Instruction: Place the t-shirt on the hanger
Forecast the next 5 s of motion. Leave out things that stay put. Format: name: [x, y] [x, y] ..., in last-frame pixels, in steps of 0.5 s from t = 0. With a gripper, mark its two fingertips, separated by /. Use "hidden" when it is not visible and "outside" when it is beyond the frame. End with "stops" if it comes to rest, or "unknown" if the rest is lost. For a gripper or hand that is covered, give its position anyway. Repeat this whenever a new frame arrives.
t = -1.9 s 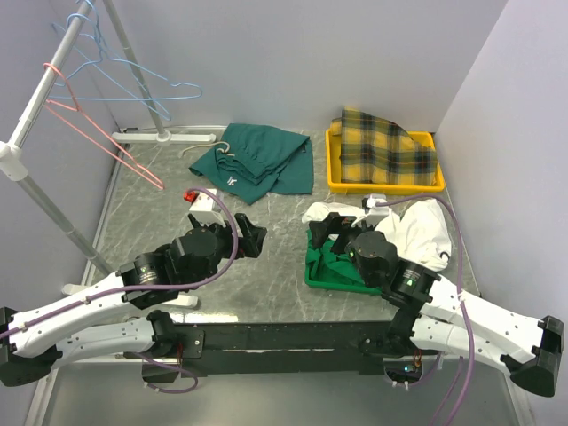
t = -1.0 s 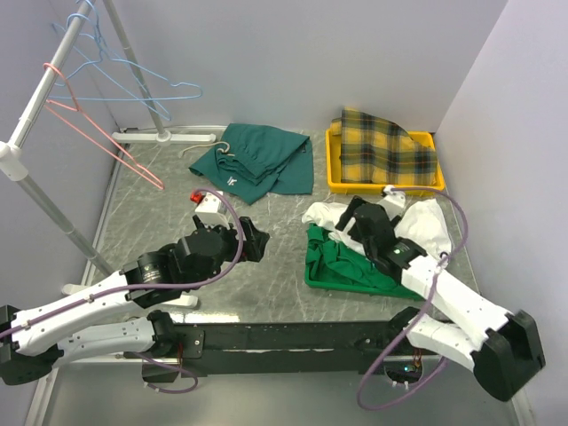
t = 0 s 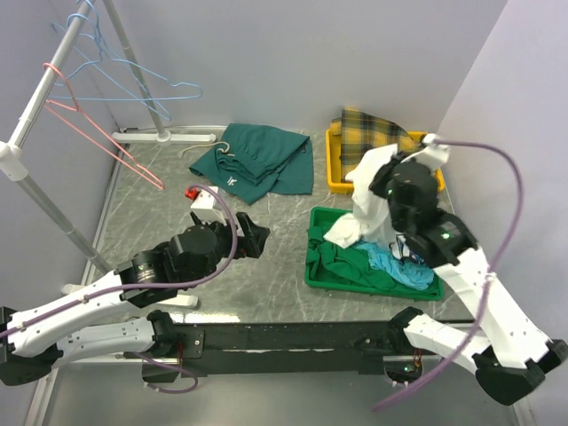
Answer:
white t-shirt with blue flower: [377, 206] [355, 156] [342, 168] [329, 180] [315, 192] [304, 202] [304, 202] [305, 202] [306, 203] [307, 204] [307, 199]
robot's left gripper: [237, 226]/[267, 229] [232, 217]/[263, 218] [218, 213]/[249, 212] [225, 228]/[249, 227] [219, 243]/[237, 237] [216, 247]/[234, 239] [234, 246]/[250, 240] [253, 247]/[267, 244] [260, 250]/[269, 248] [262, 240]/[262, 240] [255, 227]/[255, 227]
robot's right gripper: [379, 167]/[379, 167] [383, 87]/[383, 87] [306, 92]/[306, 92] [333, 153]/[353, 160] [277, 234]/[301, 223] [277, 233]/[278, 233] [313, 189]/[313, 189] [375, 176]/[375, 176] [384, 179]/[393, 183] [313, 217]/[333, 215] [311, 236]/[322, 234]

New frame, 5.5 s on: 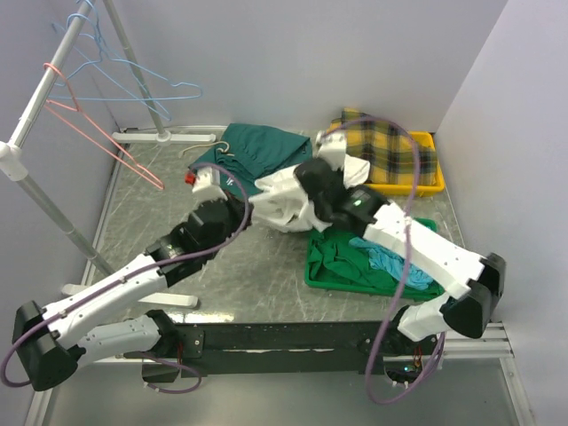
white t-shirt with blue flower: [306, 193] [289, 200] [274, 208] [271, 217] [268, 225] stops
pink wire hanger: [94, 130] [94, 130] [94, 130] [94, 130] [94, 130] [94, 130] [94, 130] [95, 129] [98, 125] [108, 119] [122, 113]
robot's left gripper: [251, 203]/[251, 203] [220, 90]/[220, 90] [252, 173]/[252, 173] [249, 185]/[270, 181] [201, 123]/[230, 109] [130, 162]/[161, 143] [118, 176]/[153, 154] [111, 154]/[139, 131] [123, 144]/[141, 128] [134, 133]/[141, 127] [139, 121]/[141, 119]
robot's right gripper: [323, 181]/[323, 181] [351, 47]/[351, 47] [322, 170]/[322, 170] [319, 202]/[319, 202] [314, 202]/[314, 202] [313, 202]/[313, 202] stops

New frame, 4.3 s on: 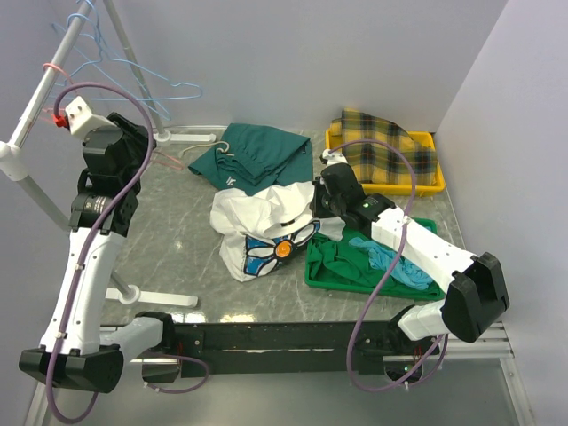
pink wire hanger: [103, 122] [116, 116] [131, 112] [143, 136] [154, 163] [181, 196] [226, 227] [251, 235] [260, 227] [266, 212] [276, 207]
robot's left gripper: [130, 138]/[142, 128] [138, 127]/[141, 125] [141, 120]/[142, 119] [149, 137]/[149, 136] [155, 172]/[155, 172] [172, 214]/[172, 214] [219, 245]/[219, 245] [230, 243]/[230, 243] [242, 232]/[243, 232] [252, 219]/[252, 219] [254, 206]/[254, 206]
robot's right gripper: [312, 206]/[312, 206] [312, 206]/[312, 206] [312, 206]/[312, 206] [311, 206]/[311, 206] [311, 207]/[311, 207] [315, 204]/[315, 204] [325, 198]/[325, 198] [323, 195]/[323, 195] [320, 198]/[320, 198] [314, 180]/[314, 180] [308, 172]/[309, 172]

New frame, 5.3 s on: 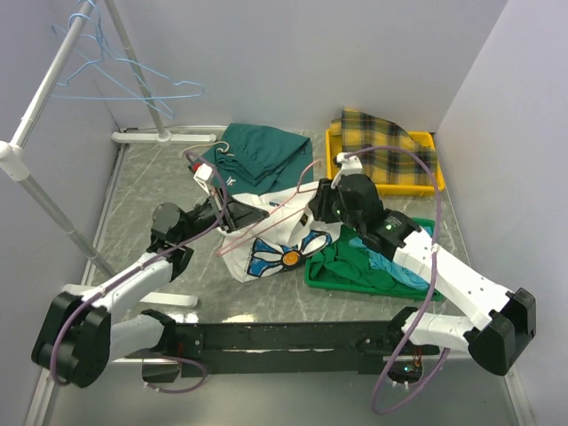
white t-shirt with blue flower: [277, 228] [280, 229] [280, 229] [280, 230] [280, 230] [280, 230] [280, 230] [280, 230] [285, 228] [288, 223] [283, 215]
pink wire hanger: [284, 211] [294, 211] [307, 210] [316, 215] [320, 220] [323, 222] [323, 221] [323, 213] [320, 190] [319, 178] [314, 169]
robot's left gripper: [268, 213]/[268, 213] [280, 214]/[280, 214] [298, 214]/[298, 214] [305, 219]/[306, 219] [281, 204]/[290, 203] [270, 232]/[286, 232] [278, 230]/[297, 233] [280, 228]/[280, 228] [263, 209]/[263, 209] [254, 209]/[254, 209] [251, 187]/[251, 187]
robot's right gripper: [309, 203]/[320, 202] [315, 209]/[338, 205] [312, 196]/[335, 191] [329, 188]/[329, 188] [333, 194]/[333, 194] [337, 195]/[337, 195] [337, 195]/[337, 195] [340, 191]/[340, 191] [348, 160]/[348, 160] [352, 149]/[352, 149] [336, 139]/[336, 139]

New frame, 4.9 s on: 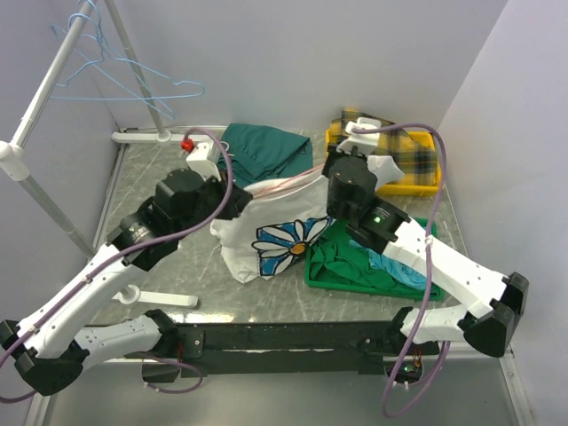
white t-shirt with blue flower: [284, 217] [275, 197] [270, 194] [253, 187] [267, 215] [269, 223] [264, 225] [263, 228] [264, 229] [264, 226] [258, 209]
pink wire hanger: [316, 173] [301, 147] [292, 141] [277, 112] [275, 165] [275, 181] [270, 185] [267, 188] [264, 197] [257, 197] [257, 166]
robot's left gripper: [250, 195]/[250, 195] [249, 163]/[250, 163] [243, 165]/[262, 164] [198, 115]/[222, 124] [211, 160]/[229, 167] [248, 209]/[261, 215] [266, 208]/[274, 212] [276, 217]/[276, 217] [276, 221]/[276, 221] [272, 211]/[273, 211] [288, 183]/[288, 183]
robot's right gripper: [342, 143]/[342, 143] [311, 113]/[311, 113] [281, 126]/[281, 126] [296, 64]/[296, 64] [270, 139]/[270, 139] [269, 150]/[269, 150] [258, 159]/[258, 159] [251, 165]/[251, 165] [244, 175]/[264, 154] [289, 158]/[321, 150] [277, 140]/[302, 143]

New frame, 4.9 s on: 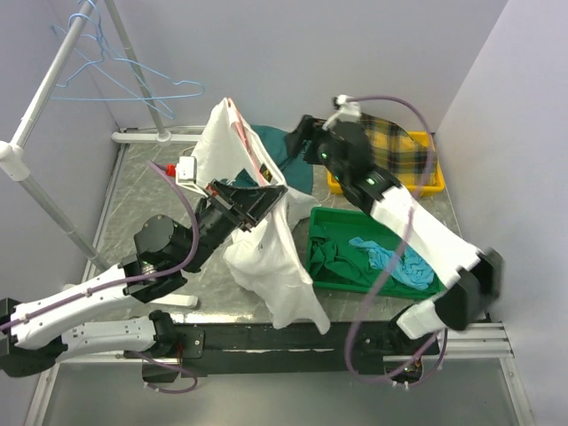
white t-shirt with blue flower: [257, 209] [264, 211] [236, 191] [212, 188] [176, 182] [166, 182] [160, 185] [162, 189] [173, 197] stops
pink wire hanger: [257, 169] [251, 147] [203, 113] [168, 108] [119, 101] [101, 105] [91, 114] [95, 120] [105, 124] [109, 121] [105, 128]
robot's left gripper: [285, 186]/[285, 186] [291, 162]/[292, 162] [244, 123]/[244, 123] [215, 117]/[215, 117] [167, 102]/[167, 101] [142, 97]/[142, 96] [130, 106]/[130, 106] [133, 115]/[133, 111] [142, 125]/[148, 103] [161, 109]/[179, 96] [152, 130]/[170, 113]
robot's right gripper: [285, 137]/[311, 141] [230, 183]/[249, 182] [209, 213]/[226, 211] [205, 228]/[221, 226] [210, 235]/[227, 233] [213, 232]/[229, 229] [215, 233]/[231, 230] [228, 231]/[246, 227] [279, 202]/[301, 202] [303, 190]/[326, 192] [293, 199]/[315, 199]

